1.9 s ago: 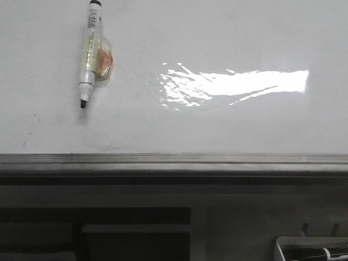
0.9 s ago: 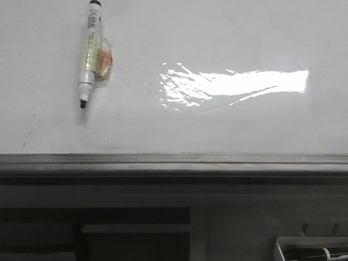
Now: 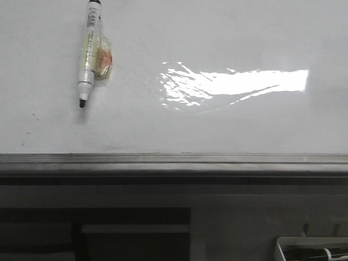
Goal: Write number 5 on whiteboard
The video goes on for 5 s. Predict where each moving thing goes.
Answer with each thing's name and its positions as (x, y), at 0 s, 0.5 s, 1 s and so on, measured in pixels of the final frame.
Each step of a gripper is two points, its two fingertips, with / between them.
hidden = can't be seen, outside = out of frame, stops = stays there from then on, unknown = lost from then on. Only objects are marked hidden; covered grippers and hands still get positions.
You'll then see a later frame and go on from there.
white marker with taped red magnet: (89, 54) (89, 54) (95, 60) (121, 73) (162, 83) (156, 65) (157, 69) (165, 64) (211, 1) (221, 13) (218, 39)
robot's left gripper: outside (73, 61)/(101, 51) (106, 88)/(119, 85) (131, 135)/(135, 139) (154, 138)/(154, 151) (160, 109)/(162, 121) (160, 111)/(162, 122) (133, 14)/(162, 34) outside stops
robot's right gripper: outside outside outside outside outside (275, 110)/(265, 88) (188, 159)/(197, 144) (198, 137)/(205, 127) (256, 23)/(266, 16) (251, 39)/(263, 35) (242, 73)/(253, 69)

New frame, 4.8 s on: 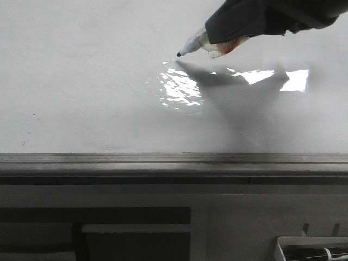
white marker with taped red magnet: (219, 32) (217, 51) (223, 62) (237, 41) (223, 12) (217, 23) (219, 33) (214, 38) (220, 33) (247, 17) (232, 11)
robot's right gripper: (241, 69)/(253, 65) (243, 96)/(255, 93) (250, 97)/(261, 94) (276, 121)/(288, 120) (240, 89)/(251, 90) (243, 64)/(255, 65) (246, 69)/(258, 70) (236, 82)/(247, 82) (240, 80)/(251, 82) (296, 50)/(308, 51) outside/(243, 4)

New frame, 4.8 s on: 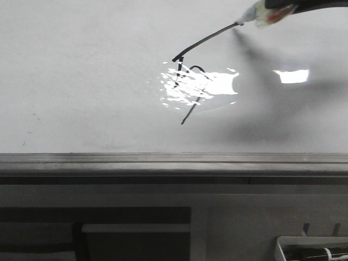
white marker with taped red magnet: (273, 2) (171, 25) (172, 9) (173, 2) (171, 4) (165, 2) (142, 4) (107, 20) (104, 38) (112, 47) (115, 52)
robot's left gripper: outside outside (100, 43)/(102, 70) (168, 72)/(188, 89) (175, 61)/(195, 71) (183, 74)/(189, 78) (174, 42)/(182, 41) (131, 70)/(138, 68) (123, 81)/(129, 79) (126, 85)/(133, 83) (123, 90)/(143, 84)
robot's right gripper: (294, 34)/(305, 37) (217, 91)/(222, 85) (240, 132)/(237, 115) (237, 70)/(232, 56) (235, 80)/(229, 65) (226, 83)/(220, 65) outside outside stops

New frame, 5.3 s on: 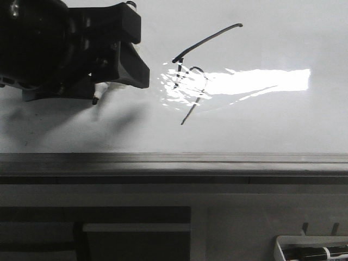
robot's left gripper: (121, 92)/(160, 80) outside outside stops

